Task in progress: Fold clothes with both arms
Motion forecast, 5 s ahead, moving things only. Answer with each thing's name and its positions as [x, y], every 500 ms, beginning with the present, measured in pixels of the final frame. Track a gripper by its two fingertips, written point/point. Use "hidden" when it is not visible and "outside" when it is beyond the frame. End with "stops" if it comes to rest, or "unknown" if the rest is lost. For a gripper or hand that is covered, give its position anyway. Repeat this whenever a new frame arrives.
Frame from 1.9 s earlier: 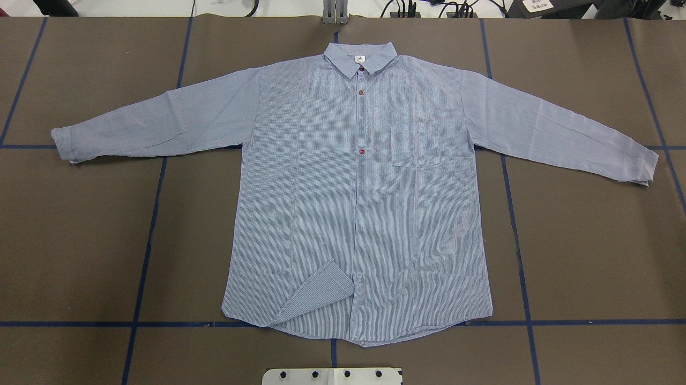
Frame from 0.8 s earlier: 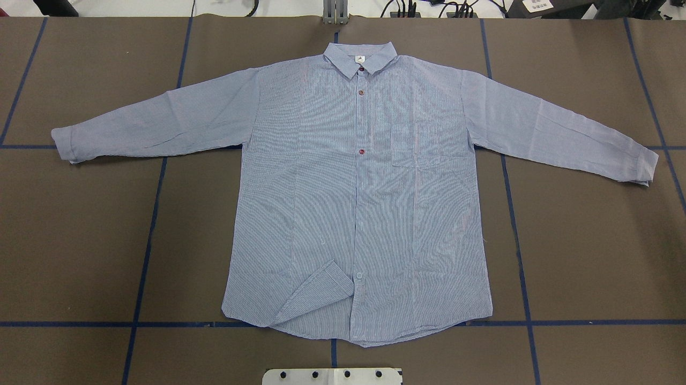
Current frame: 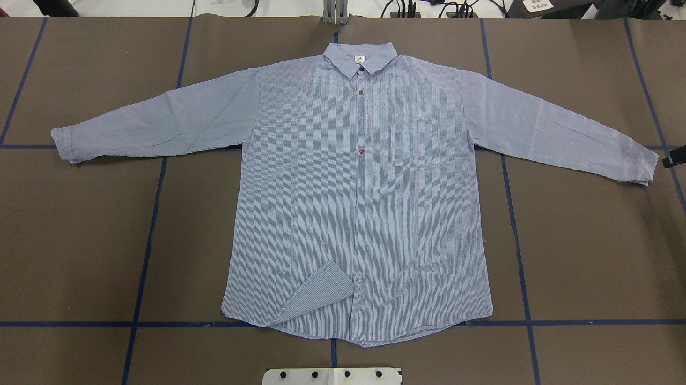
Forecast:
robot's right gripper: [666, 164]/outside [640, 171]/[672, 171] [636, 176]/[665, 177] [641, 178]/[658, 178] [641, 177]/[657, 178] [642, 177]/[657, 178] [644, 179]/[657, 180] [649, 180]/[652, 180] [649, 169]/[649, 169] [662, 157]/[662, 157] [652, 171]/[655, 171]

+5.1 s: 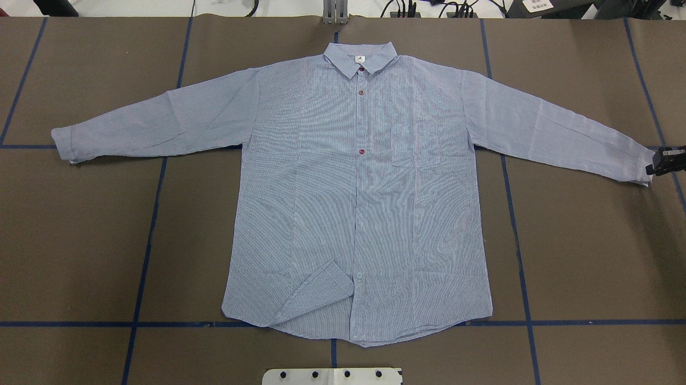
light blue striped shirt: [357, 184] [357, 184] [357, 184] [357, 184] [357, 184] [357, 184] [357, 184] [357, 184] [356, 183] [350, 183] [340, 185]
robot's right gripper: [649, 172]/[656, 172] [640, 174]/[662, 175] [640, 178]/[658, 179] [639, 177]/[655, 178] [640, 176]/[651, 177] [642, 178]/[653, 179] [643, 179]/[653, 180] [647, 176]/[647, 176] [635, 146]/[635, 146] [564, 107]/[564, 107] [452, 78]/[452, 78]

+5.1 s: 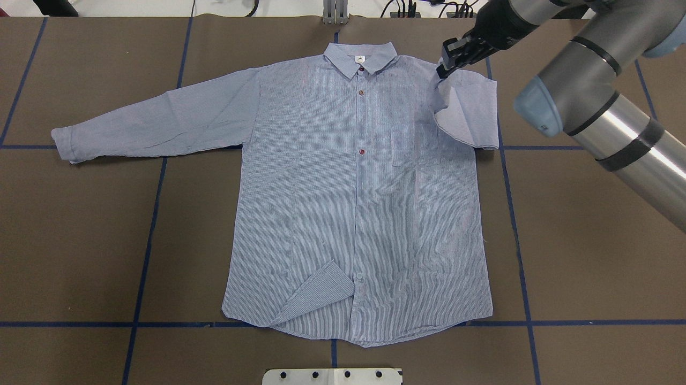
robot's left gripper: outside outside outside outside outside outside outside outside/[28, 117] [25, 121]/[58, 111] [46, 129]/[72, 121] [54, 141]/[78, 133]
robot's right gripper: [436, 74]/[437, 74] [371, 60]/[371, 60] [338, 82]/[338, 82] [302, 105]/[303, 105] [269, 114]/[292, 106] [283, 112]/[323, 104] [384, 94]/[427, 91] [470, 90]/[515, 84] [484, 91]/[530, 85] stops

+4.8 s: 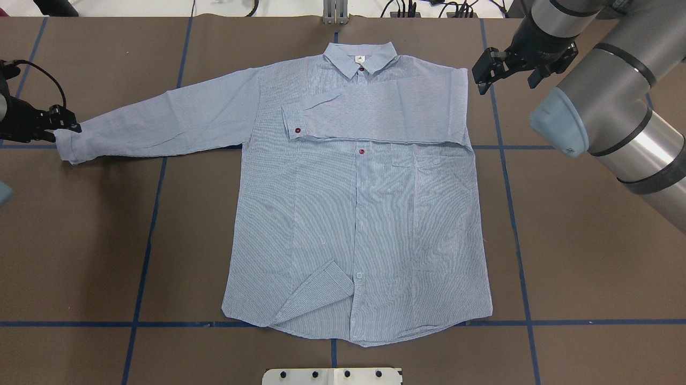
light blue striped shirt: [333, 187] [333, 187] [333, 187] [333, 187] [333, 187] [334, 187] [335, 186] [341, 187] [354, 193] stops
robot's left gripper: [54, 138]/[79, 130] [52, 143]/[77, 134] [49, 145]/[71, 137] [51, 143]/[68, 137] [57, 141]/[63, 139] [55, 132]/[55, 132] [71, 100]/[72, 99] [153, 59]/[154, 58] [269, 57]/[270, 56] [321, 55]/[322, 54] [338, 72]/[338, 72]
robot's right gripper: [482, 91]/[528, 85] [478, 90]/[524, 85] [473, 95]/[520, 90] [473, 95]/[519, 90] [473, 95]/[519, 90] [475, 95]/[521, 90] [494, 99]/[542, 95] [535, 118]/[583, 114] [570, 125]/[619, 121] [576, 126]/[625, 122] [577, 126]/[626, 122]

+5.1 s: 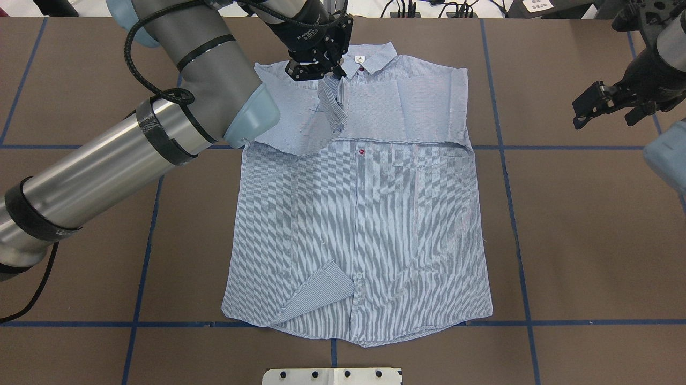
robot's left gripper: [340, 77]/[341, 76] [361, 94]/[362, 93] [377, 96]/[377, 96] [386, 116]/[386, 116] [403, 138]/[404, 137] [393, 150]/[426, 125] [355, 142]/[390, 118] [282, 142]/[322, 126] [203, 165]/[246, 158] [169, 156]/[215, 151] [175, 158]/[220, 158]
robot's right gripper: [577, 126]/[626, 123] [579, 127]/[628, 124] [580, 128]/[629, 125] [581, 129]/[629, 126] [581, 129]/[630, 126] [577, 128]/[625, 126] [573, 129]/[620, 127] [553, 156]/[597, 160] [511, 208]/[553, 214] [484, 232]/[525, 241] [466, 263]/[507, 270]

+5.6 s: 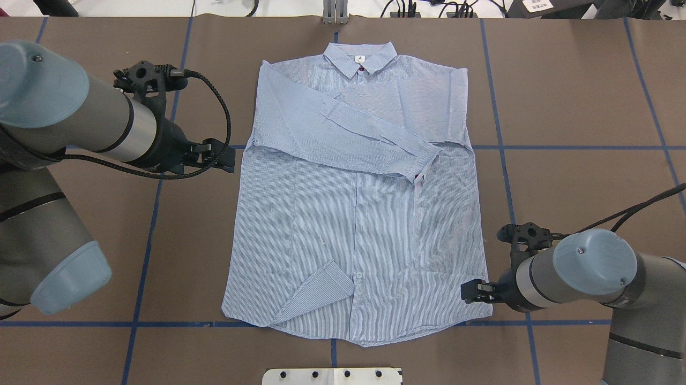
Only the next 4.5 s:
robot's left gripper: [185, 169]/[231, 167] [185, 169]/[231, 168] [185, 169]/[231, 168] [185, 169]/[230, 168] [185, 169]/[230, 167] [184, 168]/[230, 167] [184, 173]/[230, 170] [208, 246]/[252, 239] [213, 304]/[251, 293] [212, 314]/[244, 304]
robot's right gripper: [467, 298]/[509, 303] [472, 306]/[510, 310] [474, 308]/[503, 311] [476, 310]/[501, 313] [478, 311]/[498, 313] [485, 313]/[487, 313] [485, 312]/[485, 312] [478, 307]/[479, 307] [477, 302]/[478, 302] [475, 301]/[476, 301]

